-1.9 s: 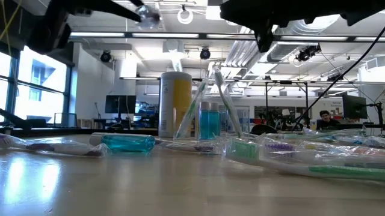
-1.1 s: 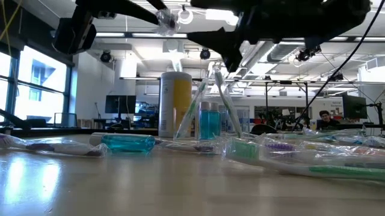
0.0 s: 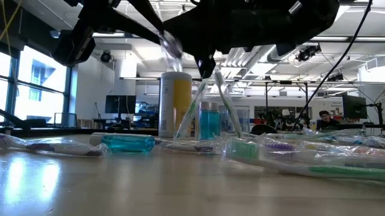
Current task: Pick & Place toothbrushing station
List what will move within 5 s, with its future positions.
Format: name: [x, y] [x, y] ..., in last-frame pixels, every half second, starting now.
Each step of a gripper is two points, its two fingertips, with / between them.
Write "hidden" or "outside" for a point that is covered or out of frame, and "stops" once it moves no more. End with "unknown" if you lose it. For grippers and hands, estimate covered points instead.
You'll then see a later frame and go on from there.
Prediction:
wrapped blue-violet toothbrush: [171, 46] [171, 75] [184, 84] [228, 60] [246, 57] [236, 77] [227, 98] [226, 99] stops
robot's left gripper: [171, 37]/[170, 40] [169, 41]/[167, 44] [169, 26]/[158, 43] [109, 58]/[96, 61] [118, 72]/[109, 73] [127, 80]/[118, 79] [128, 72]/[118, 70] [128, 72]/[119, 69] [127, 74]/[117, 72] stops
robot's right gripper: [162, 32]/[161, 40] [162, 36]/[162, 37] [171, 54]/[171, 54] [219, 26]/[219, 26] [256, 38]/[256, 38] [231, 42]/[232, 42] [221, 74]/[221, 74] [220, 82]/[222, 83] [225, 66]/[233, 68] [257, 92]/[264, 96] [258, 127]/[265, 128]

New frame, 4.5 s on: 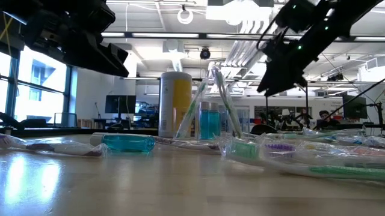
wrapped green toothbrush: [265, 137] [265, 137] [265, 137] [265, 137] [253, 103] [238, 59] [228, 17] [198, 19] [189, 25] [191, 34] [190, 40]
robot's left gripper: [127, 74]/[117, 71] [127, 74]/[117, 72] [127, 80]/[117, 77] [126, 94]/[116, 93] [128, 87]/[119, 83] [146, 69]/[140, 65] [164, 31]/[156, 18] [169, 20]/[163, 5] [174, 23]/[172, 9] [176, 14]/outside [175, 10]/[174, 9]
robot's right gripper: [257, 92]/[264, 96] [258, 127]/[265, 128] [251, 141]/[257, 140] [256, 142]/[257, 142] [265, 127]/[265, 127] [267, 79]/[267, 79] [246, 25]/[246, 25] [214, 46]/[214, 46] [207, 52]/[207, 53] [207, 56]/[207, 56] [209, 62]/[209, 63]

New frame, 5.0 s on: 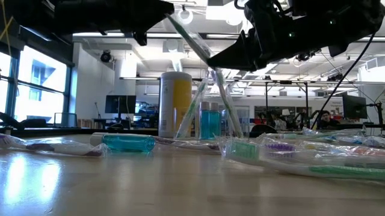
wrapped green toothbrush: [190, 40] [188, 43] [185, 63] [182, 83] [182, 102] stops
robot's left gripper: [175, 10]/[174, 9] [175, 13]/[175, 12] [188, 22]/[188, 21] [189, 65]/[189, 64] [191, 85]/[192, 84] [191, 86]/[191, 85] [191, 85]/[192, 85] [191, 86]/[191, 85] [193, 81]/[197, 78] [178, 67]/[181, 63] [139, 60]/[142, 57]
robot's right gripper: [209, 62]/[209, 63] [217, 61]/[223, 64] [230, 46]/[236, 48] [230, 48]/[236, 49] [231, 50]/[237, 52] [231, 51]/[237, 52] [231, 51]/[237, 52] [231, 51]/[237, 52] [231, 52]/[237, 53] [248, 59]/[256, 58] [300, 66]/[300, 86]

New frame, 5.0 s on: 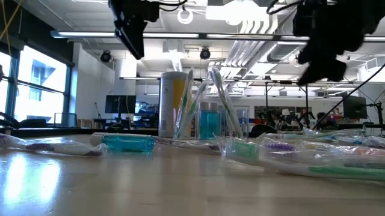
wrapped orange toothbrush: [354, 150] [354, 150] [354, 150] [356, 149] [357, 149] [314, 103] [270, 57] [237, 53] [225, 85] [228, 102] [230, 103]
robot's left gripper: [139, 60]/[142, 57] [119, 73]/[120, 73] [112, 95]/[113, 98] [110, 102]/[110, 105] [110, 102]/[110, 105] [131, 92]/[130, 94] [140, 88]/[136, 87] [144, 62]/[135, 53] [141, 66]/[131, 55] [137, 77]/[126, 67] [131, 87]/[121, 79]
robot's right gripper: [300, 66]/[300, 86] [325, 122]/[333, 136] [313, 156]/[326, 161] [319, 159]/[325, 160] [318, 153]/[319, 153] [276, 61]/[276, 61] [248, 24]/[248, 24] [224, 21]/[225, 22] [215, 55]/[215, 55] [216, 82]/[217, 82] [220, 74]/[230, 74]

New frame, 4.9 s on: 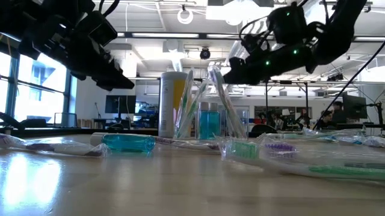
wrapped purple toothbrush: [176, 143] [176, 143] [176, 143] [176, 143] [176, 143] [173, 141] [171, 97] [160, 64] [160, 61] [163, 54] [165, 69]
robot's left gripper: [132, 85]/[122, 77] [138, 81]/[129, 72] [139, 109]/[130, 106] [133, 135]/[122, 137] [135, 146]/[127, 149] [134, 146]/[133, 147] [133, 91]/[133, 91] [133, 42]/[132, 43] [147, 53]/[146, 53] [153, 42]/[152, 42] [158, 54]/[157, 54]
robot's right gripper: [219, 80]/[226, 80] [225, 54]/[234, 57] [227, 53]/[235, 57] [227, 54]/[235, 58] [228, 58]/[236, 62] [228, 59]/[236, 63] [230, 64]/[237, 66] [229, 62]/[237, 65] [230, 63]/[238, 67] stops

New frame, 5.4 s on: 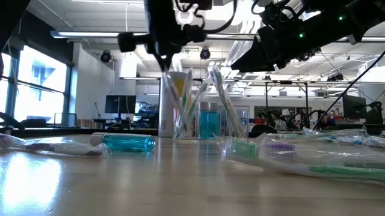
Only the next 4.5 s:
wrapped blue-violet toothbrush: [227, 102] [232, 103] [235, 104] stops
wrapped green toothbrush: [183, 104] [189, 104] [192, 104] stops
wrapped orange toothbrush: [230, 103] [235, 104] [238, 104] stops
wrapped purple toothbrush: [173, 96] [184, 99] [193, 101] [190, 101] [185, 102] stops
clear plastic organizer: [211, 123] [216, 124] [220, 124] stops
robot's left gripper: [167, 72]/[165, 72] [183, 77]/[178, 78] [192, 69]/[183, 72] [206, 55]/[198, 61] [202, 20]/[198, 27] [136, 3]/outside [111, 36]/[99, 29] [119, 69]/[106, 66] [123, 67]/[111, 64] [118, 71]/[107, 68]
robot's right gripper: [231, 68]/[239, 71] [232, 70]/[239, 72] [232, 70]/[239, 72] [232, 70]/[239, 72] [234, 73]/[240, 74] [235, 76]/[241, 77] [234, 73]/[240, 75] stops

